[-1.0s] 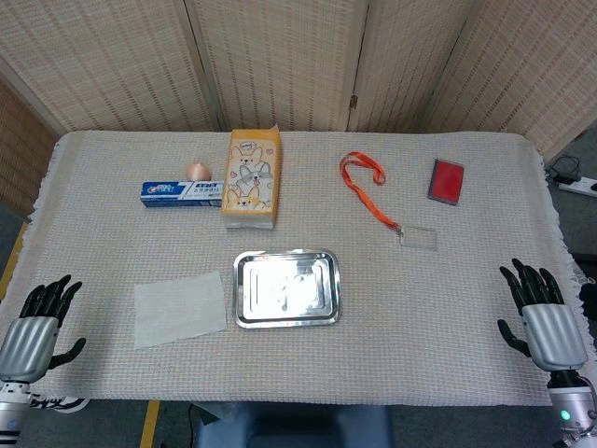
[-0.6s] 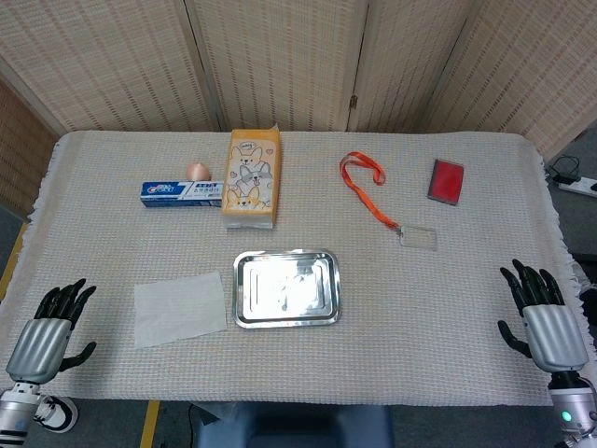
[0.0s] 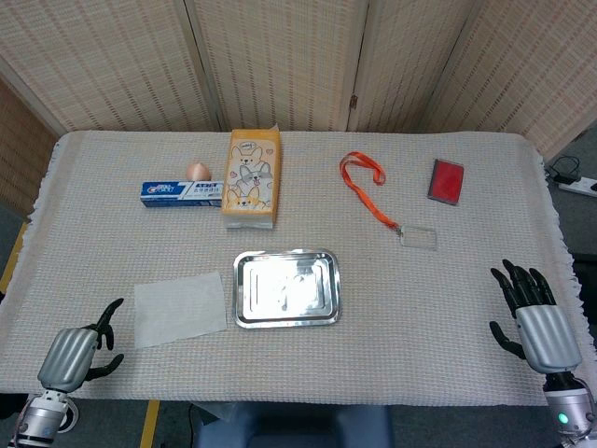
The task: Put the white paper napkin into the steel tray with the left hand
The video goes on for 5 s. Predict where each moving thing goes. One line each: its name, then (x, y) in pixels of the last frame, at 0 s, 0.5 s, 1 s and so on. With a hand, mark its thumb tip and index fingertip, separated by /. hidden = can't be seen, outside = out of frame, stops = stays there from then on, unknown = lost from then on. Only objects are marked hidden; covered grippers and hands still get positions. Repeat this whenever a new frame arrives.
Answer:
white paper napkin: (180, 310) (180, 310) (180, 310) (180, 309) (181, 306) (184, 302) (188, 295) (192, 272) (223, 287) (252, 285) (256, 286)
left robot hand: (122, 356)/(122, 300) (156, 361)/(162, 313) (172, 355)/(178, 322) (175, 344)/(180, 318) (171, 332)/(175, 316) (170, 317)/(173, 312) (176, 307)/(180, 302) (171, 285)/(174, 282) (202, 300)/(206, 297) (237, 303)/(243, 298) (252, 309)/(259, 299)
right robot hand: (492, 323)/(493, 270) (494, 324)/(495, 270) (496, 322)/(497, 268) (499, 321)/(501, 267) (498, 321)/(500, 267) (499, 321)/(502, 268) (502, 322)/(506, 268) (506, 324)/(511, 269) (510, 328)/(518, 271) (516, 330)/(524, 272) (541, 325)/(562, 264)

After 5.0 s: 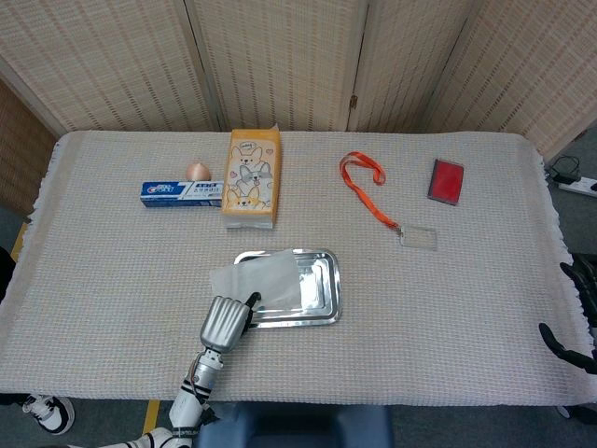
white paper napkin: (256, 286) (274, 294) (277, 290) (277, 288) (277, 288) (277, 288) (282, 289) (286, 288) stops
left robot hand: (252, 309)/(259, 299) (268, 318)/(276, 308) (272, 322)/(282, 292) (268, 326)/(284, 283) (253, 329)/(272, 290) (229, 327)/(245, 298) (231, 333)/(247, 307) (237, 333)/(254, 306) (241, 332)/(258, 302) (217, 322)/(233, 286) (98, 339)/(85, 285)
right robot hand: (541, 325)/(562, 264) outside outside outside (570, 322)/(593, 266) (561, 324)/(587, 265) (563, 324)/(589, 265) (566, 324)/(591, 265) (566, 324)/(591, 265) (560, 325)/(584, 266) (522, 327)/(534, 269)

